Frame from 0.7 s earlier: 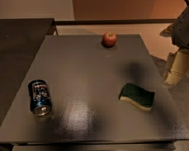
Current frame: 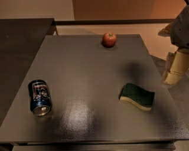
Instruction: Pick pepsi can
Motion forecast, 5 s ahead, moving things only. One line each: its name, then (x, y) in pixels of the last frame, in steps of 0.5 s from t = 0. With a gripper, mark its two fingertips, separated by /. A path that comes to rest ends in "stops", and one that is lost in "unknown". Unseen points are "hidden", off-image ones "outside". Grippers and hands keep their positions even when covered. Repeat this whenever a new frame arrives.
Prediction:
robot gripper: (159, 35)/(166, 87) (137, 35)/(150, 87) (115, 36)/(133, 87) (93, 39)/(117, 86) (71, 45)/(102, 86) (52, 53)/(89, 88) (32, 60)/(77, 88) (17, 69)/(69, 89) (10, 79)/(66, 90) (11, 88)/(62, 92) (20, 92)/(54, 94)

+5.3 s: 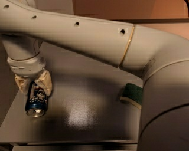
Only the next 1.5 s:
blue pepsi can: (37, 98) (32, 87) (27, 76) (24, 68)
robot gripper: (25, 94)/(48, 96) (21, 82)/(44, 85) (17, 70)/(41, 75) (14, 61)/(38, 68)

